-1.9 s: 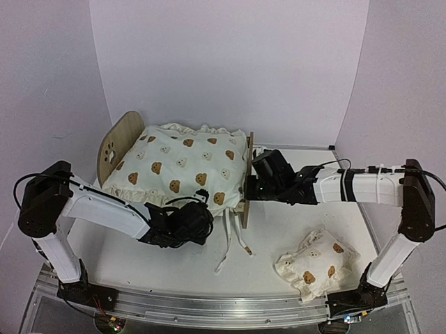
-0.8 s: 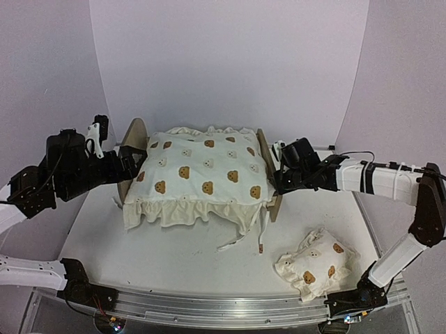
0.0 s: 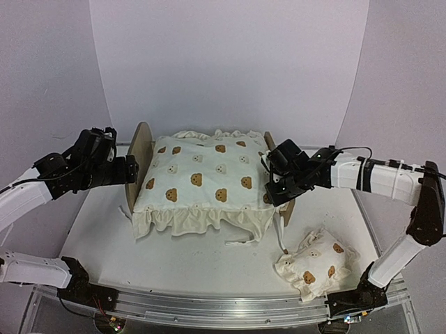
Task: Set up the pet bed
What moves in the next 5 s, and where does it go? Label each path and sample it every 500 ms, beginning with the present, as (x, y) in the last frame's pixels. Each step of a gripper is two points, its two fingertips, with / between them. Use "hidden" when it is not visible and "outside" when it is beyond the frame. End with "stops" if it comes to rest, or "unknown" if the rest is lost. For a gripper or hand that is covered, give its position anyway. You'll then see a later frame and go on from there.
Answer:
large ruffled bear-print cushion: (208, 183) (208, 183) (211, 182) (211, 182) (211, 182) (213, 182) (218, 180) (220, 179) (222, 178) stops
robot's left gripper: (111, 171)/(137, 168) (111, 179)/(136, 176) (130, 182)/(152, 180) (105, 175)/(125, 165) (101, 189)/(119, 179) (102, 192)/(120, 181) (106, 190)/(123, 182) (129, 182)/(139, 180) (147, 157)/(153, 162) (154, 163)/(159, 168) (163, 166)/(164, 168)
robot's right gripper: (269, 197)/(280, 192) (274, 186)/(288, 178) (152, 227)/(166, 199) (143, 233)/(147, 204) (141, 221)/(142, 201) (148, 204)/(149, 203) (172, 173)/(173, 172) (173, 165)/(174, 165) (179, 157)/(180, 157) (184, 150)/(184, 150) (188, 144)/(188, 144)

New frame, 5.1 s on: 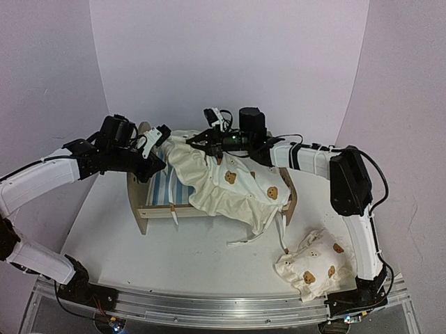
large ruffled bear-print cushion: (225, 177) (225, 177) (224, 177) (224, 177) (224, 177) (224, 176) (223, 176) (222, 176) (220, 177) (217, 178) (213, 180)
robot's left gripper: (163, 164)/(165, 166) (169, 163)/(170, 163) (150, 154)/(150, 155) (159, 169)/(163, 173) (162, 159)/(167, 162) (160, 157)/(167, 162) (162, 156)/(162, 157) (146, 145)/(146, 146) (141, 154)/(141, 154) (133, 157)/(144, 170) (120, 173)/(133, 176)
robot's right gripper: (188, 144)/(188, 145) (188, 144)/(188, 144) (187, 148)/(187, 148) (184, 149)/(184, 149) (184, 148)/(185, 148) (184, 145)/(184, 146) (184, 145)/(184, 145) (181, 146)/(181, 147) (179, 152)/(179, 152) (173, 155)/(174, 156) (154, 180)/(155, 180)

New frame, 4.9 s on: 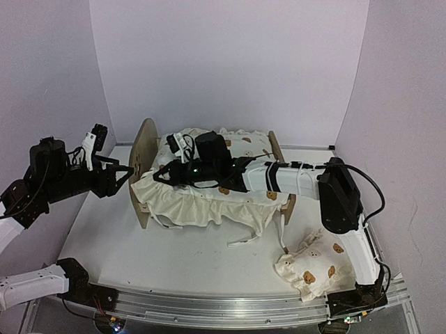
robot's left gripper: (120, 163)/(134, 171) (125, 209)/(131, 205) (140, 224)/(141, 223) (144, 231)/(145, 231) (155, 227)/(156, 227) (154, 219)/(165, 218) (157, 215)/(158, 215) (159, 223)/(159, 223) (147, 214)/(147, 214) (138, 211)/(139, 211) (137, 208)/(137, 208)
robot's right gripper: (156, 177)/(156, 177) (155, 189)/(155, 189) (162, 180)/(162, 181) (161, 181)/(161, 181) (160, 181)/(160, 181) (159, 185)/(159, 185) (158, 186)/(158, 186) (158, 185)/(159, 185) (168, 190)/(185, 189) (163, 248)/(174, 240) (153, 228)/(166, 226)

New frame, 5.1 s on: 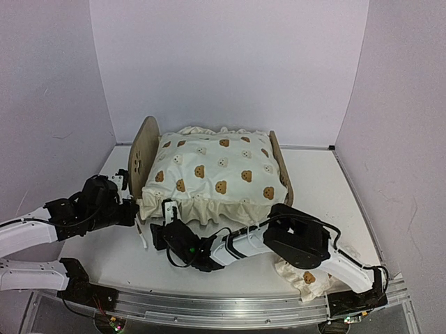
robot's left gripper: (137, 208)/(137, 208) (135, 206)/(135, 206) (135, 206)/(135, 206) (135, 224)/(136, 224) (137, 232)/(137, 232) (138, 232)/(139, 232) (144, 236)/(145, 235) (142, 237)/(142, 237) (144, 243)/(145, 242) (141, 247)/(147, 242) (127, 236)/(139, 223)
robot's right gripper: (152, 227)/(164, 225) (148, 214)/(158, 214) (153, 218)/(153, 218) (152, 234)/(152, 234) (152, 245)/(152, 245) (150, 245)/(151, 245) (148, 244)/(148, 244) (153, 240)/(153, 240) (138, 210)/(138, 210) (147, 222)/(147, 222) (148, 219)/(148, 219)

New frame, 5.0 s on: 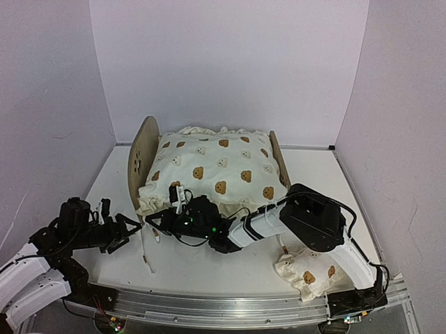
robot's left gripper: (128, 238)/(140, 226) (137, 225)/(143, 220) (144, 227)/(147, 226) (133, 214)/(133, 214) (129, 217)/(129, 217) (127, 214)/(127, 214) (126, 214)/(127, 214) (126, 211)/(126, 211) (127, 217)/(127, 217) (140, 236)/(140, 235) (147, 252)/(151, 251)
robot's right gripper: (147, 219)/(147, 219) (144, 213)/(144, 214) (142, 213)/(142, 213) (147, 229)/(156, 232) (139, 241)/(148, 238) (139, 246)/(150, 241) (137, 242)/(152, 236) (130, 234)/(144, 230) (153, 240)/(153, 240) (153, 231)/(153, 231) (152, 235)/(153, 235)

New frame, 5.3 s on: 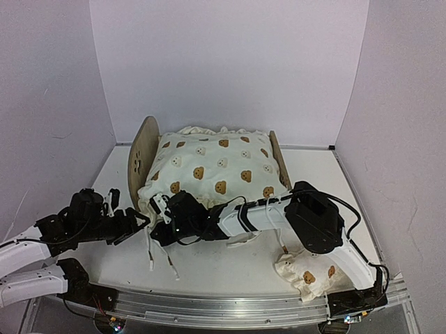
robot's left gripper: (134, 230)/(149, 221) (122, 214)/(139, 205) (140, 216)/(143, 214) (155, 195)/(156, 195) (152, 199)/(153, 199) (150, 206)/(155, 205) (135, 219)/(140, 215) (140, 223)/(146, 217) (141, 219)/(145, 214) (143, 218)/(145, 214) (139, 222)/(145, 216)
robot's right gripper: (152, 237)/(152, 237) (152, 238)/(152, 238) (149, 236)/(150, 236) (154, 236)/(154, 236) (152, 224)/(152, 224) (152, 221)/(152, 220) (150, 223)/(151, 222) (149, 225)/(149, 225) (148, 227)/(148, 227) (145, 228)/(146, 228) (143, 227)/(144, 227)

